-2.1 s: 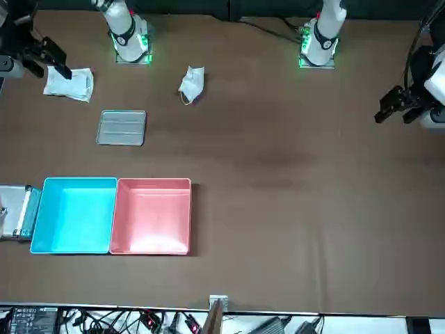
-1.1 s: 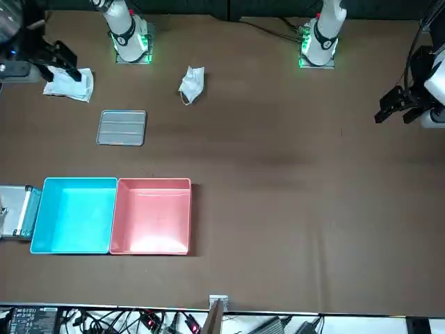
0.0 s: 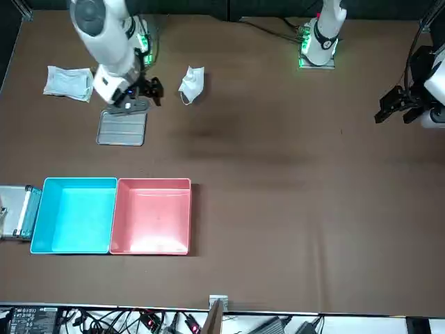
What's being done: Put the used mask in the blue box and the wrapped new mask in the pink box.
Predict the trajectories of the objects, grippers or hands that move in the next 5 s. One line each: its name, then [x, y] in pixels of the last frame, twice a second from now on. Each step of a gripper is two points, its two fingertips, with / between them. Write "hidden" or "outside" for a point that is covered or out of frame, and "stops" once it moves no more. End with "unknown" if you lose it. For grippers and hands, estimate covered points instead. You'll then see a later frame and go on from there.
crumpled used mask: [193, 84] [193, 84] [193, 84] [193, 84] [193, 84] [192, 84] [191, 86] [190, 95] [187, 115] [170, 133] [149, 151]
left gripper: [159, 105]/[135, 103] [190, 104]/[169, 102] [196, 100]/[177, 96] [202, 97]/[184, 90] [205, 93]/[189, 86] [200, 91]/[190, 86] [195, 89]/[191, 88] [194, 96]/[191, 94] [190, 113]/[186, 111] [174, 130]/[171, 129] [154, 146]/[150, 145]

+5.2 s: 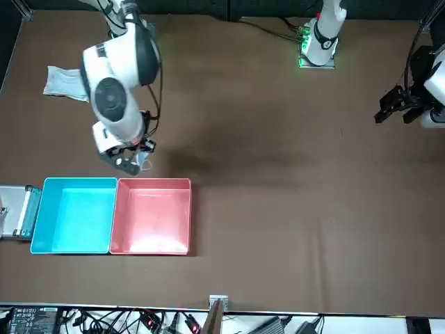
crumpled used mask: [142, 157] [106, 174] [91, 197] [81, 216] [89, 219] [101, 213] stops
left gripper: [147, 151]/[143, 150] [112, 167]/[108, 166] [95, 187]/[93, 189] [84, 204]/[82, 207] [86, 209]/[84, 214] [86, 194]/[84, 202] [76, 156]/[75, 163] [69, 124]/[68, 130] [65, 98]/[65, 103] [64, 84]/[51, 91] [62, 74]/[46, 84]

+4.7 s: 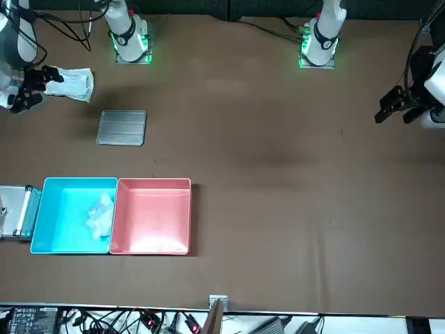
left gripper: [63, 80]/[46, 88] [62, 70]/[47, 82] [60, 61]/[48, 76] [61, 60]/[50, 77] [58, 57]/[47, 74] [60, 58]/[50, 74] [60, 56]/[52, 72] [62, 57]/[55, 72] [69, 60]/[62, 74] [67, 63]/[61, 77] [67, 69]/[62, 78]

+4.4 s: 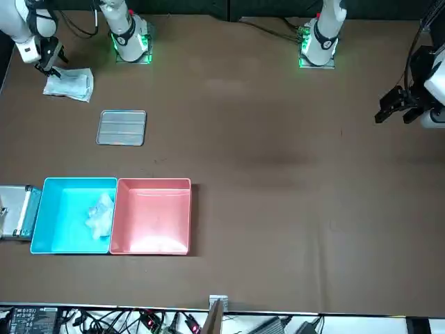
plastic-wrapped new mask: [69, 83] [69, 84] [69, 84] [69, 84] [65, 88] [54, 95] [40, 107] [42, 129] [70, 155] [102, 181] [127, 196]
left gripper: [67, 62]/[60, 77] [67, 68]/[62, 78] [67, 74]/[63, 79] [67, 79]/[64, 81] [61, 79]/[58, 81] [48, 83]/[46, 86] [34, 93]/[32, 96] [38, 111]/[35, 114] [66, 136]/[62, 139] [97, 161]/[94, 164] [121, 177]/[117, 179]

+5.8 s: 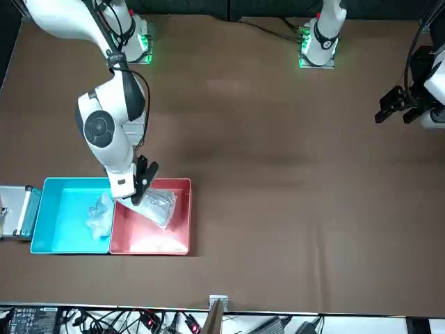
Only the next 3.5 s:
plastic-wrapped new mask: [150, 205] [154, 212] [159, 214] stops
left gripper: [145, 191]/[141, 193] [149, 198]/[145, 201] [152, 202]/[149, 205] [134, 182]/[125, 184] [116, 162]/[102, 163] [97, 141]/[78, 141] [85, 124]/[61, 125] [73, 107]/[45, 109]

